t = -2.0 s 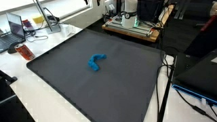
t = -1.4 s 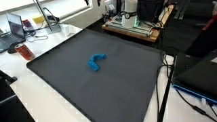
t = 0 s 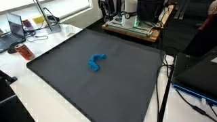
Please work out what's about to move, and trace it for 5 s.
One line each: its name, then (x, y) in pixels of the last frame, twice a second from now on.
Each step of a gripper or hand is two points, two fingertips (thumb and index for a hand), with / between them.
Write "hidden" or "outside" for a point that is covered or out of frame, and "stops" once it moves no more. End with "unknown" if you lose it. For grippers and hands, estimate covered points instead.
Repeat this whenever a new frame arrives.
blue play dough: (96, 61) (96, 61) (96, 61) (96, 61) (96, 61) (96, 61) (96, 61) (96, 61) (99, 51) (102, 41) (105, 36)
small blue play dough piece: (103, 56) (103, 56) (103, 56) (103, 56) (103, 56) (103, 56) (103, 56) (103, 57) (102, 41) (102, 24) (101, 9)
gripper: (104, 16)/(111, 20) (105, 17)/(112, 21) (106, 27)/(111, 33) (107, 41)/(110, 48) (106, 49)/(107, 57) (104, 51)/(104, 60) (103, 55)/(103, 60) (103, 57)/(103, 58) (102, 50)/(102, 51) (99, 32)/(99, 33) (98, 9)/(98, 9)

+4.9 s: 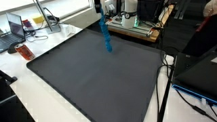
blue play dough: (105, 32) (105, 56) stops
small blue play dough piece: (101, 9) hidden hidden hidden hidden hidden hidden (93, 16) (105, 59) stops
gripper: (98, 12)/(98, 13) outside outside outside outside outside outside (93, 7)/outside (91, 13)/(88, 7) (97, 11)/(98, 15) (103, 12)/(105, 20)

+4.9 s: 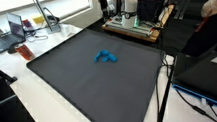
human hand: outside outside outside outside outside outside outside outside (214, 21)/(210, 27) (203, 11)/(196, 21) (200, 5)/(193, 13)
gripper: (103, 10)/(105, 17) (104, 22)/(107, 32) (107, 32)/(113, 43) (107, 38)/(115, 48) (106, 46)/(115, 56) (100, 52)/(111, 60) (95, 55)/(106, 62) (88, 51)/(98, 57) (84, 50)/(92, 54) (81, 51)/(87, 52) (81, 51)/(84, 50)

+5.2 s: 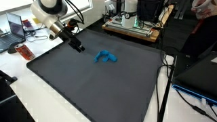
human hand: (200, 3)/(193, 10) (198, 1)/(193, 4) outside outside outside outside outside outside outside outside outside
gripper: (81, 52)/(84, 50) (84, 52)/(88, 50) (88, 48)/(92, 46) (91, 46)/(96, 44) (96, 45)/(100, 43) (100, 43)/(105, 43) (104, 42)/(108, 43) (111, 42)/(114, 45) (115, 44)/(117, 48) stops

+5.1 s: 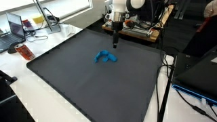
gripper: (114, 44)/(115, 48) (113, 44)/(111, 47) (114, 43)/(111, 47) (113, 42)/(109, 45) (114, 41)/(109, 44) (117, 38)/(113, 41) (120, 30)/(114, 32) (116, 30)/(106, 33) (112, 36)/(101, 41) (109, 42)/(99, 47) (107, 46)/(98, 51)

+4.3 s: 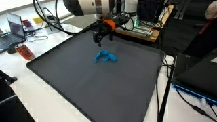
blue play dough: (105, 56) (105, 56) (105, 56) (106, 56) (106, 58) (107, 59) (108, 59) (107, 59) (104, 55) (100, 41) (96, 29)
small blue play dough piece: (105, 59) (105, 59) (105, 59) (105, 59) (105, 59) (106, 59) (106, 59) (105, 59) (103, 54) (100, 40) (97, 27)
gripper: (110, 41)/(100, 46) (109, 45)/(99, 50) (106, 48)/(97, 52) (107, 51)/(98, 55) (108, 53)/(98, 58) (109, 54)/(99, 60) (107, 57)/(101, 61) (105, 59)/(102, 61) (102, 54)/(101, 55) (98, 39)/(98, 39) (95, 22)/(95, 23)

